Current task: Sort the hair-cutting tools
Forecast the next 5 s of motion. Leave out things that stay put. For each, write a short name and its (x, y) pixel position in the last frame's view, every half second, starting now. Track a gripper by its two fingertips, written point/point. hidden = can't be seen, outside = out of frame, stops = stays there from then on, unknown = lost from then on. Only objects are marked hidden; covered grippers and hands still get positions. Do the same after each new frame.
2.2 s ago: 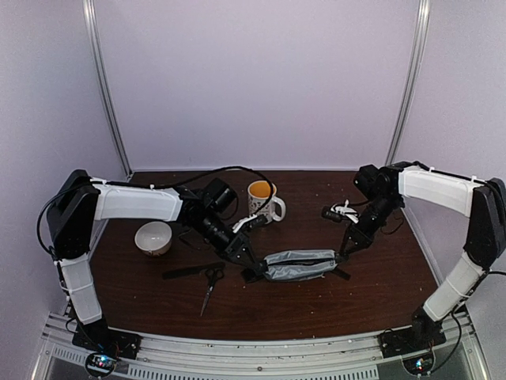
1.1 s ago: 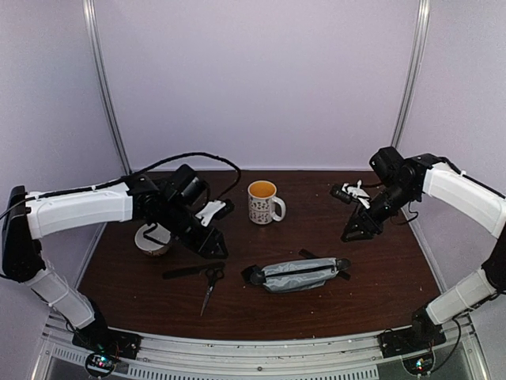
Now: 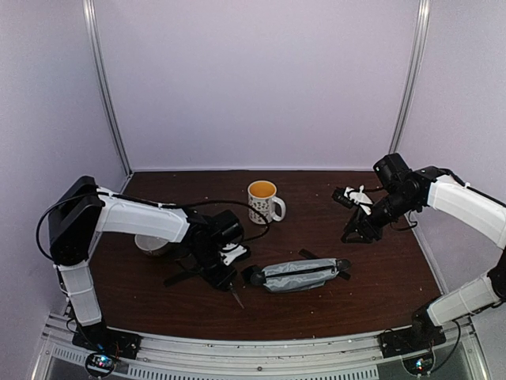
black-handled scissors: (229, 286) (235, 280) (235, 280) (237, 280) (239, 280) (235, 280) (236, 262) (273, 245) hidden hidden hidden
robot's left gripper: (225, 288)/(227, 289) (218, 257)/(224, 264) (224, 254)/(229, 262) (223, 257)/(227, 265) (227, 265)/(228, 268) (213, 267)/(213, 268) (205, 247)/(206, 248) (249, 237)/(250, 238) (270, 240)/(270, 241) (270, 246)/(270, 247) (277, 254)/(277, 255)
robot's right gripper: (343, 240)/(346, 230) (343, 239)/(346, 230) (343, 239)/(346, 230) (343, 239)/(346, 230) (343, 240)/(346, 230) (343, 240)/(346, 230) (344, 247)/(347, 236) (350, 256)/(353, 245) (350, 262)/(351, 256) (347, 262)/(347, 261) (346, 263)/(346, 262)

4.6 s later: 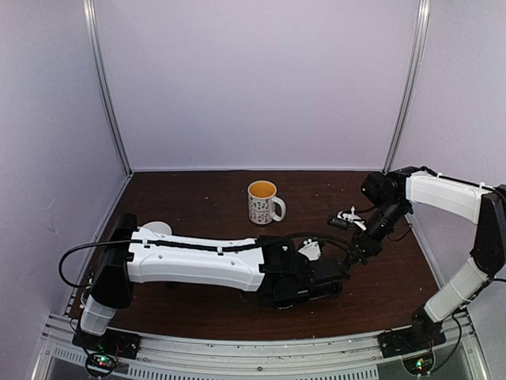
robot's left gripper: (270, 248)/(271, 249) (275, 257)/(275, 258) (266, 252)/(266, 253) (278, 252)/(278, 252) (264, 242)/(274, 264) (265, 250)/(273, 258) (268, 257)/(274, 261) (264, 257)/(271, 262) (269, 261)/(272, 263) (273, 255)/(273, 256) (280, 250)/(280, 251)

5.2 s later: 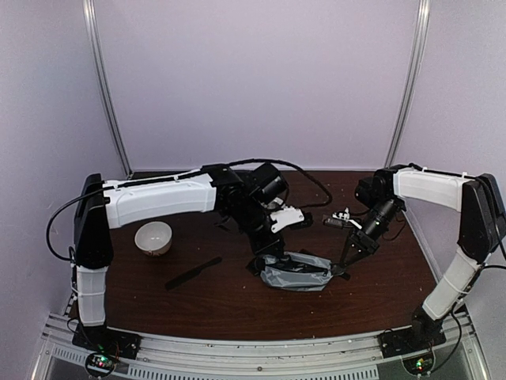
grey zippered pouch: (297, 272) (297, 272) (297, 271) (297, 271) (297, 271) (300, 269) (296, 265) (304, 273) (299, 266) (293, 275) (287, 283)
black-handled scissors: (294, 266) hidden hidden hidden hidden hidden hidden (304, 271) (300, 261) hidden hidden
robot's left gripper: (281, 255)/(281, 255) (271, 253)/(272, 258) (254, 226)/(263, 239) (253, 254)/(261, 258) (259, 259)/(259, 260) (270, 256)/(271, 256) (251, 254)/(252, 254) (278, 272)/(278, 273) (255, 266)/(255, 266) (254, 279)/(254, 279) (247, 276)/(252, 281)
robot's right gripper: (342, 266)/(342, 266) (342, 266)/(342, 266) (342, 266)/(342, 266) (342, 266)/(342, 265) (343, 265)/(343, 265) (344, 262)/(344, 261) (346, 253)/(345, 253) (346, 258)/(346, 257) (349, 261)/(348, 261) (341, 257)/(341, 256) (335, 263)/(335, 261)

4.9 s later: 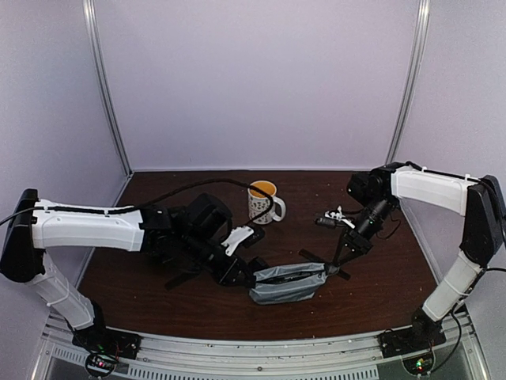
long black comb: (193, 273) (193, 273) (193, 273) (200, 278) (209, 283) (218, 289) (223, 286) (224, 282) (224, 282) hidden hidden
robot's left gripper: (250, 280)/(252, 282) (231, 255)/(240, 263) (211, 238)/(223, 245) (197, 258)/(209, 268) (189, 268)/(201, 276) (202, 280)/(208, 284) (211, 294)/(219, 302) (196, 253)/(210, 261) (208, 264)/(219, 270) (202, 282)/(211, 286) (200, 294)/(208, 298)
robot's right gripper: (335, 264)/(335, 263) (327, 258)/(326, 247) (303, 281)/(301, 271) (307, 274)/(305, 263) (307, 272)/(305, 261) (299, 283)/(295, 271) (284, 304)/(278, 292) (280, 305)/(275, 293) (246, 318)/(242, 305) (235, 306)/(234, 291) (236, 304)/(235, 291)

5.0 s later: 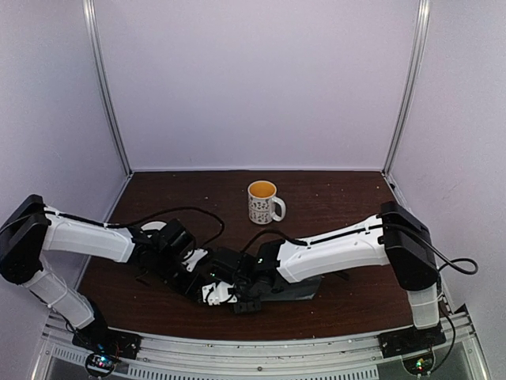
grey zippered pouch: (285, 283) (285, 283) (285, 283) hidden (301, 279) stops
long black comb: hidden hidden hidden (219, 303) (231, 300) (226, 301) (224, 302) (223, 302) (219, 299) (229, 281) (251, 249)
robot's left gripper: (200, 295)/(208, 298) (200, 297)/(210, 302) (195, 304)/(205, 312) (189, 294)/(199, 304) (211, 300)/(218, 310) (217, 304)/(219, 307) (207, 296)/(211, 301) (194, 311)/(202, 321) (195, 313)/(199, 317) (194, 304)/(197, 308) (220, 270)/(223, 274)
robot's right gripper: (236, 304)/(234, 291) (234, 307)/(232, 298) (232, 311)/(229, 304) (261, 320)/(254, 309) (295, 308)/(289, 295) (311, 264)/(310, 250) (311, 262)/(310, 248) (310, 264)/(309, 250) (310, 265)/(308, 252) (308, 268)/(307, 255) (312, 253)/(310, 236)

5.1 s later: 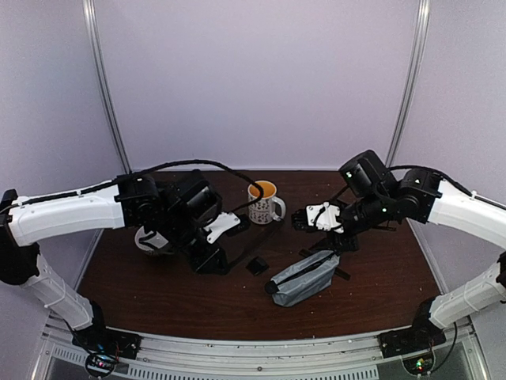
long black comb: (255, 245) (258, 261) (260, 269) (261, 264) (261, 263) (266, 260) (269, 256) (281, 252) (295, 256) (301, 262) (305, 265)
robot's left gripper: (223, 267)/(226, 271) (232, 278)/(234, 281) (233, 276)/(236, 280) (216, 237)/(223, 257) (228, 251)/(232, 265) (236, 253)/(239, 262) (238, 260)/(238, 261) (245, 250)/(246, 251) (265, 262)/(266, 264) (268, 263)/(269, 265) (276, 266)/(277, 267)
robot's right gripper: (310, 249)/(308, 232) (299, 252)/(294, 234) (291, 249)/(291, 247) (298, 255)/(298, 254) (298, 262)/(297, 261) (297, 260)/(296, 259) (297, 258)/(296, 254) (338, 223)/(341, 212) (341, 245)/(344, 240) (340, 248)/(341, 247) (340, 248)/(340, 247)

